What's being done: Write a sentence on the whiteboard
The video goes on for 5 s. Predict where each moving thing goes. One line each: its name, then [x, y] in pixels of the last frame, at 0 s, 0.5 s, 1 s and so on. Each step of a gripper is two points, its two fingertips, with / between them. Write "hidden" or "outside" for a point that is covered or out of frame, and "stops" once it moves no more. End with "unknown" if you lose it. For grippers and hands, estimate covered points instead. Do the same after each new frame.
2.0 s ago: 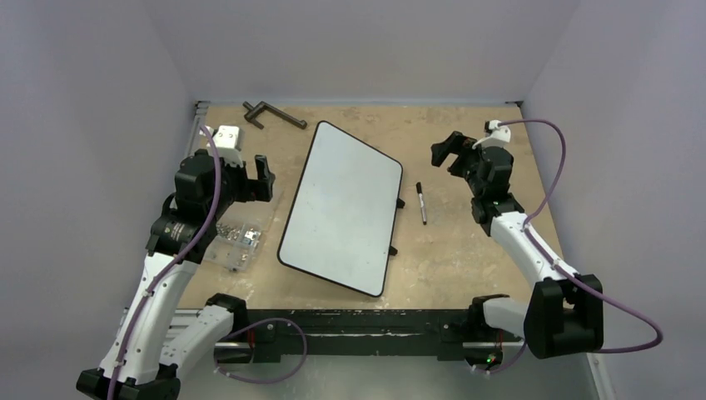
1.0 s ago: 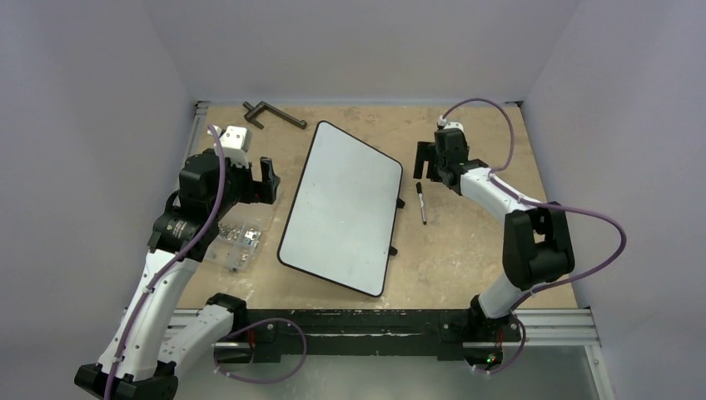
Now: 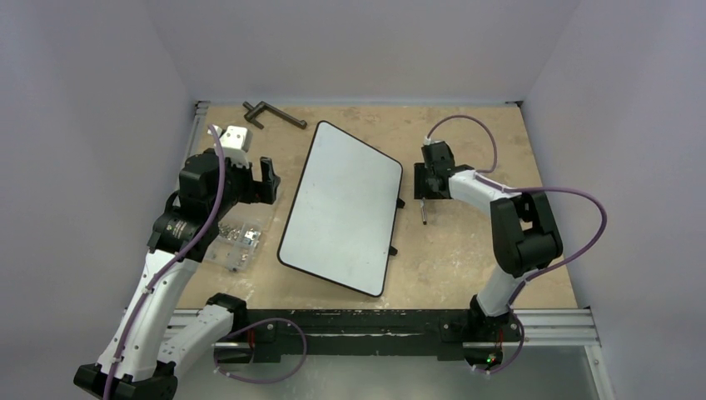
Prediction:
white marker pen: [421, 203] [421, 203] [426, 203] [423, 173] [390, 181] [366, 210] [362, 213] [362, 213] [362, 213] [362, 211] [364, 199]
black marker cap: hidden hidden hidden [418, 151] [381, 162] [350, 193] [345, 200] [345, 200] [345, 200] [344, 198] [340, 189]
robot's left gripper: [245, 172]/[279, 178] [245, 172]/[279, 178] [249, 172]/[282, 180] [284, 174]/[310, 187] [324, 179]/[337, 195] [343, 191]/[352, 199] [347, 192]/[352, 196] [350, 194]/[352, 196] [349, 199]/[354, 202] [350, 201]/[351, 201] [337, 182]/[338, 184]
robot's right gripper: [420, 195]/[436, 194] [419, 202]/[426, 201] [425, 200]/[426, 200] [422, 170]/[423, 170] [389, 179]/[390, 178] [363, 208]/[364, 207] [359, 213]/[360, 211] [359, 213]/[359, 211] [359, 211]/[360, 209] [353, 220]/[365, 193] [362, 193]/[384, 172]

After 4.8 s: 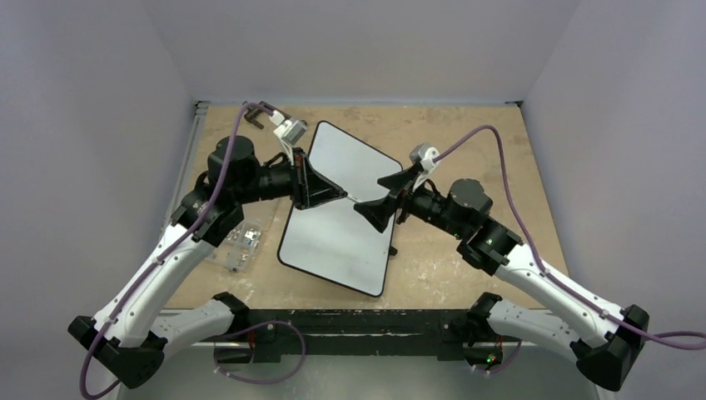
white marker pen: [363, 204] [365, 189] [366, 173] [367, 166] [367, 167] [367, 168] [367, 168] [366, 168] [365, 167] [364, 171] [359, 178]
black marker cap: [340, 193] [339, 180] [339, 167] [340, 160] [340, 162] [340, 163] [339, 164] [338, 164] [337, 164] [335, 168] [330, 173]
robot's left gripper: [343, 191]/[344, 192] [339, 169]/[340, 171] [339, 156]/[339, 157] [343, 159]/[343, 160] [343, 160]/[343, 161] [343, 160]/[344, 162] [344, 161]/[344, 162] [343, 161]/[344, 162] [342, 161]/[342, 162] [338, 164]/[338, 165] [330, 170]/[330, 171]
robot's right gripper: [356, 203]/[378, 179] [358, 184]/[375, 165] [362, 180]/[366, 162] [359, 175]/[361, 164] [360, 170]/[360, 164] [359, 169]/[359, 167] [358, 171]/[358, 167] [358, 172]/[358, 166] [356, 169]/[356, 167] [356, 173]/[355, 171] [352, 178]/[352, 176]

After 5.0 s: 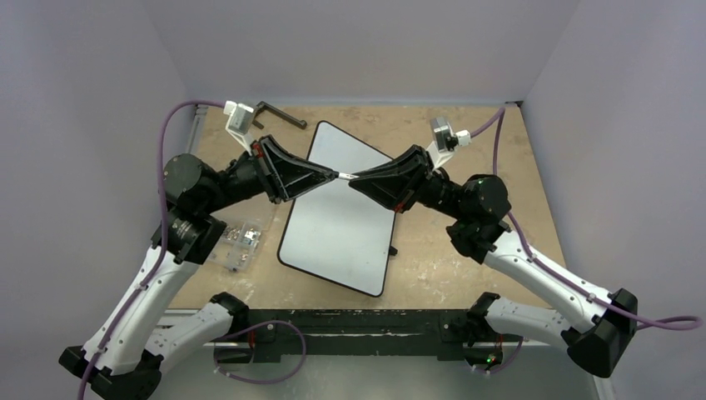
white marker pen: [359, 178] [360, 177] [361, 176] [363, 177] [365, 180] [367, 182] [369, 182] [373, 182] [384, 185] [394, 189] [404, 195]
black marker cap: [330, 173] hidden hidden hidden hidden [278, 253] stops
black-framed whiteboard: [343, 210] [343, 210] [343, 210] [343, 210] [343, 210] [343, 210] [343, 210] [343, 210] [343, 210] [345, 208] [362, 211]
robot's left gripper: [329, 169]/[330, 170] [299, 156]/[299, 156] [265, 192]/[267, 192] [265, 233]/[267, 232] [272, 248]/[274, 247] [269, 249]/[277, 244] [256, 219]/[272, 212] [277, 171]/[296, 170] [301, 155]/[312, 154] [315, 154]/[320, 153] [360, 146]/[364, 146]
robot's right gripper: [352, 179]/[352, 176] [365, 186]/[365, 182] [360, 177]/[361, 175] [361, 179]/[362, 176] [362, 179]/[363, 177] [364, 182]/[365, 180] [364, 182]/[366, 180] [371, 183]/[372, 181] [383, 185]/[384, 183] [392, 190]/[394, 188] [403, 194]/[404, 192]

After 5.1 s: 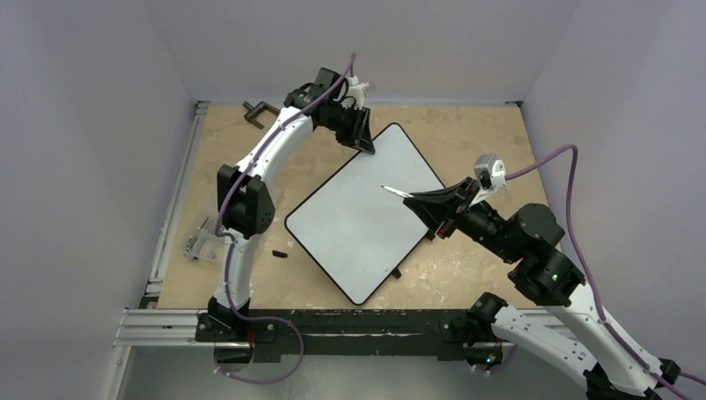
white marker pen: [407, 197] [405, 196] [399, 194] [381, 193] [376, 197] [377, 201] [368, 208] [352, 227] [338, 228] [332, 225] [330, 222]
robot's left gripper: [371, 151]/[376, 152] [370, 154]/[387, 158] [313, 154]/[330, 156] [298, 182]/[313, 182] [313, 186]/[322, 185] [327, 191]/[331, 190] [336, 192]/[337, 192] stops
robot's right gripper: [405, 196]/[407, 194] [403, 197]/[405, 194] [397, 193]/[399, 191] [377, 193]/[379, 191] [373, 197]/[375, 194] [376, 201]/[377, 199] [366, 208]/[368, 206] [348, 229]/[349, 226] [334, 229]/[336, 226] [326, 224]/[327, 221] [326, 221]/[328, 219]

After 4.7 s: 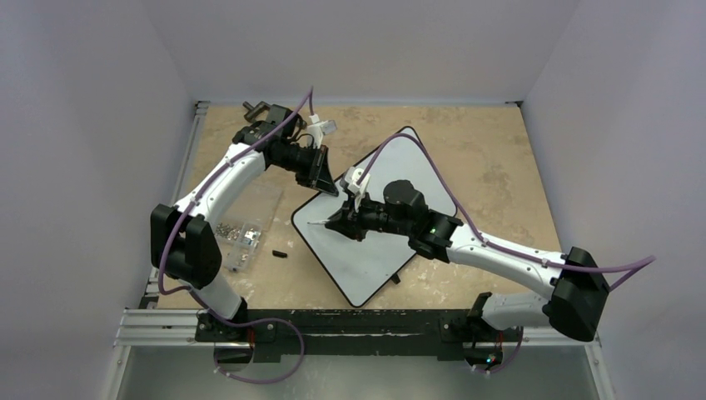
white marker pen: [330, 223] [331, 222] [335, 217] [340, 215] [339, 219] [336, 220] [335, 219] [340, 221] [345, 222] [348, 220] [350, 217]
robot's right gripper: [326, 223]/[327, 220] [327, 221]/[328, 218] [333, 215]/[335, 212] [338, 214]/[340, 211] [334, 223]/[335, 220] [332, 220]/[334, 218] [331, 218]/[332, 215] [333, 219]/[334, 216] [344, 232]/[345, 230] [348, 233]/[349, 231] [346, 217]/[348, 215]

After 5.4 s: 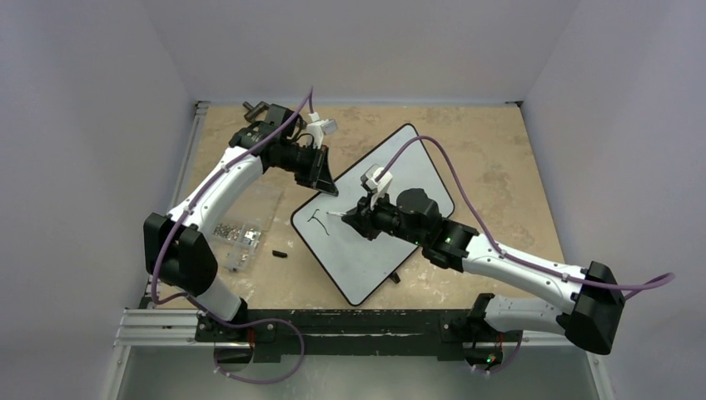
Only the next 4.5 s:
white marker pen: [347, 215] [350, 223] [354, 221] [349, 215] [348, 216] [353, 212] [359, 207] [357, 208] [354, 212] [356, 218]
robot's right gripper: [343, 215]/[345, 213] [345, 225]/[347, 222] [350, 221]/[352, 219] [344, 213]/[346, 211] [342, 216]/[344, 213] [346, 214]/[348, 212] [355, 206]/[357, 204] [353, 208]/[355, 206] [349, 211]/[351, 209] [352, 220]/[354, 218]

